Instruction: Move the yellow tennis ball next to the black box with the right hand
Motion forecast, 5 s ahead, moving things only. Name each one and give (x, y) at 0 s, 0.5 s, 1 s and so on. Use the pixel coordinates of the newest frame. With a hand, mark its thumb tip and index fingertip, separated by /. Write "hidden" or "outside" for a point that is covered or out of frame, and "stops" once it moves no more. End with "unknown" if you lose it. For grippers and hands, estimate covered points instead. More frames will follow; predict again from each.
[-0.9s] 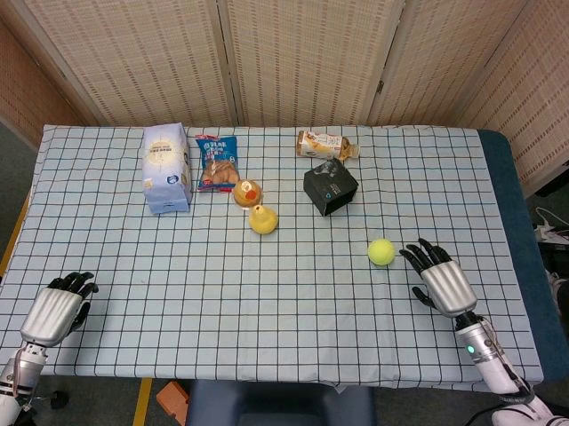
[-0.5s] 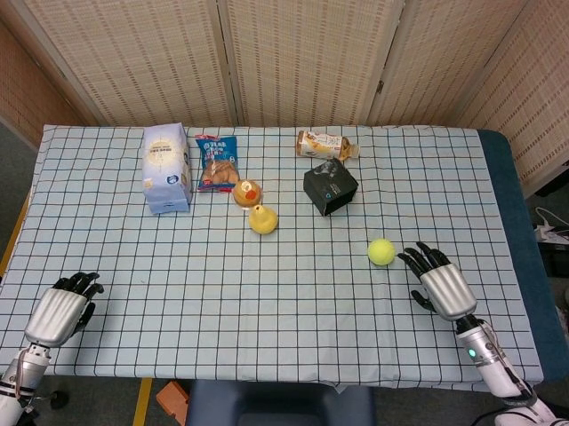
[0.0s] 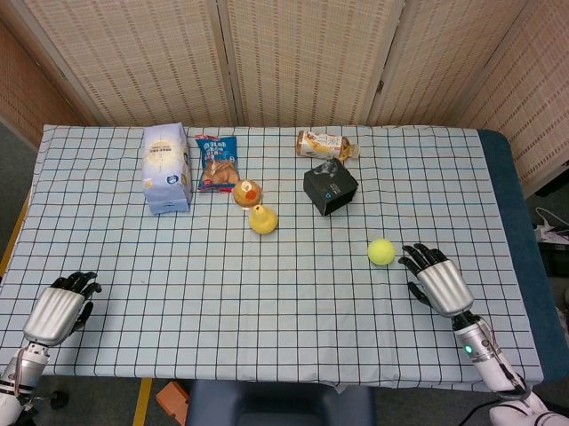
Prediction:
yellow tennis ball: (381, 252) (381, 252) (381, 252) (381, 252) (380, 249) (378, 241) (378, 238) (378, 236) (375, 231) (366, 221) (357, 214)
left robot hand: (91, 303)/(100, 290) (93, 305)/(102, 292) (96, 307)/(105, 294) (97, 308)/(106, 296) (99, 310)/(108, 298) (100, 310)/(108, 298) (101, 311)/(110, 299) (103, 311)/(112, 299) stops
right robot hand: (410, 283)/(399, 261) (409, 284)/(401, 270) (406, 284)/(400, 276) (402, 282)/(396, 275) (397, 274)/(392, 267) (380, 264)/(374, 257) (382, 263)/(377, 257) (380, 263)/(375, 256) (373, 257)/(367, 251) (363, 247)/(358, 241) (355, 241)/(349, 233)

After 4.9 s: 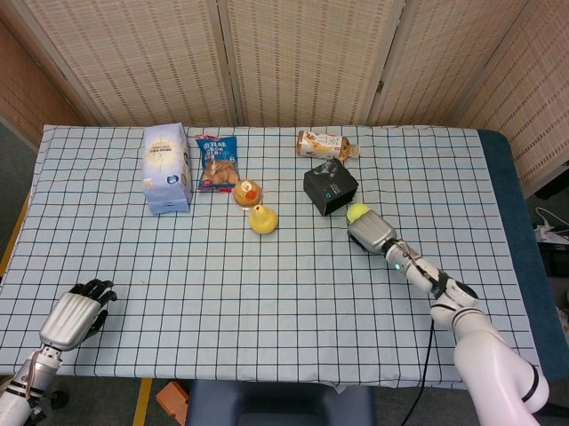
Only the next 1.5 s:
right robot hand: (356, 241)/(350, 234) (352, 239)/(345, 230) (351, 244)/(336, 219) (354, 251)/(332, 215)

